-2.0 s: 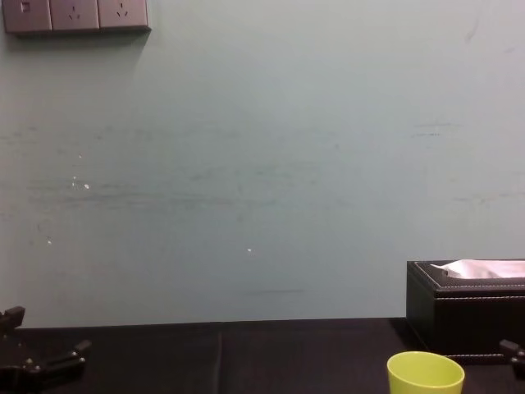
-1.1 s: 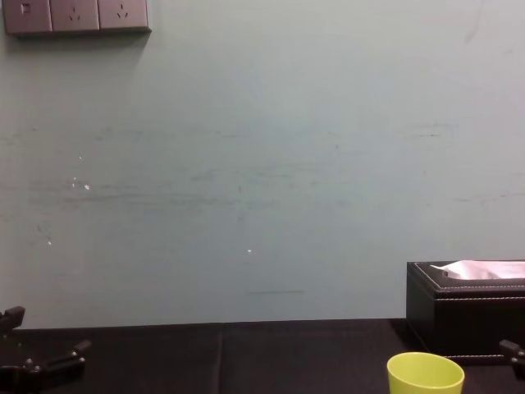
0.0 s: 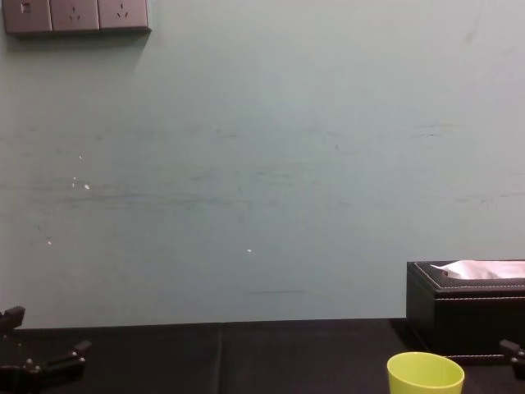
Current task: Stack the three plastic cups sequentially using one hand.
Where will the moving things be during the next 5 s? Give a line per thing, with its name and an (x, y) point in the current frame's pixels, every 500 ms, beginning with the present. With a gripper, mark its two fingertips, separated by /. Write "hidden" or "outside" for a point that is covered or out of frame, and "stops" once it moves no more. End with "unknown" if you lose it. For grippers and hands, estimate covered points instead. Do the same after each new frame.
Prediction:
right gripper: (504, 346)/(523, 314) (512, 321)/(523, 291) outside outside outside outside outside outside outside outside outside

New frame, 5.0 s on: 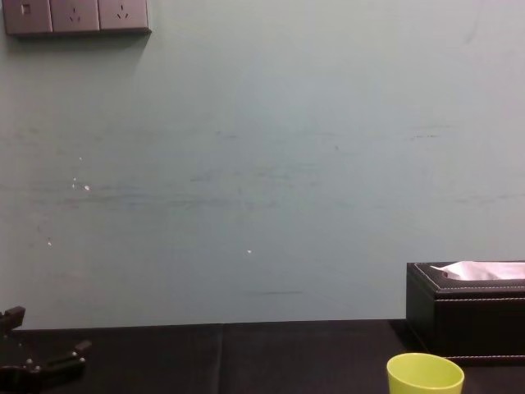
purple plastic cup: hidden hidden hidden (484, 353) (452, 305) (432, 294) (424, 312) (421, 323) (422, 335) (422, 346) (424, 378)
right gripper: outside outside outside (455, 365)/(495, 341) (419, 305)/(460, 287) (398, 290)/(438, 274) (392, 308)/(430, 291) (390, 319)/(427, 301) (392, 334)/(429, 315) (391, 346)/(429, 327) (388, 347)/(442, 325)

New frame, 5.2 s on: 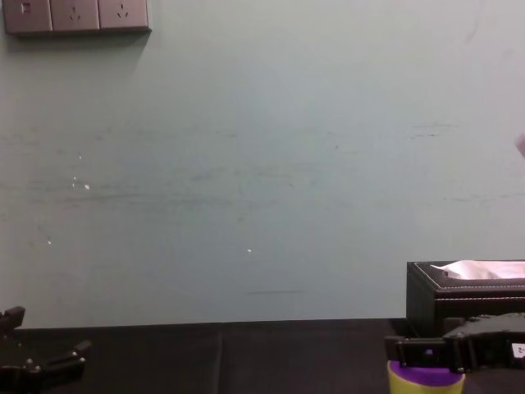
right gripper: (387, 347)/(447, 324) (390, 331)/(450, 308) (399, 322)/(461, 298) outside outside outside outside outside outside outside outside

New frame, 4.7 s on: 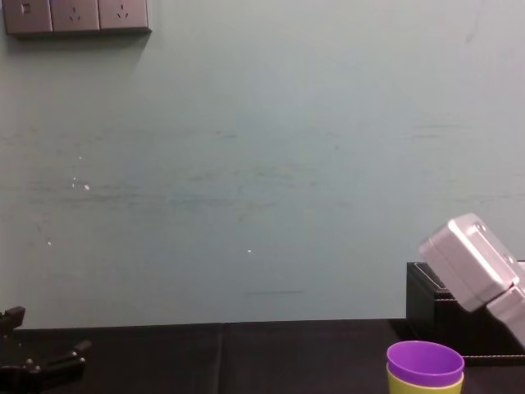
blue plastic cup: hidden hidden hidden hidden hidden hidden (335, 356) (388, 304) (419, 301) (427, 311) (429, 321)
right gripper: outside outside outside outside outside outside (306, 372)/(349, 346) (361, 317)/(404, 295) (392, 313)/(435, 292) (400, 323)/(443, 301) (403, 333)/(445, 311)

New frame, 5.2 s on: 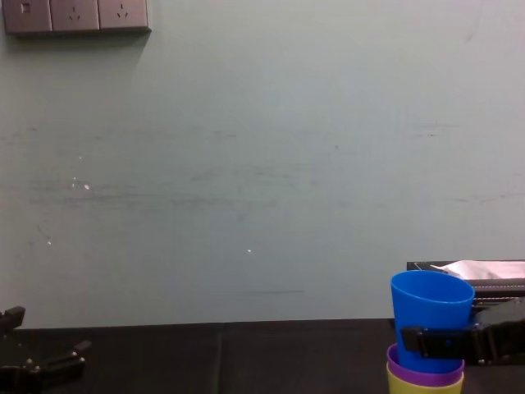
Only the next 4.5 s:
blue plastic cup: (430, 325) (428, 347) (424, 381) stops
right gripper: (404, 337)/(446, 314) (400, 338)/(449, 313) (411, 320)/(470, 294) (462, 297)/(507, 272) outside outside outside outside outside outside

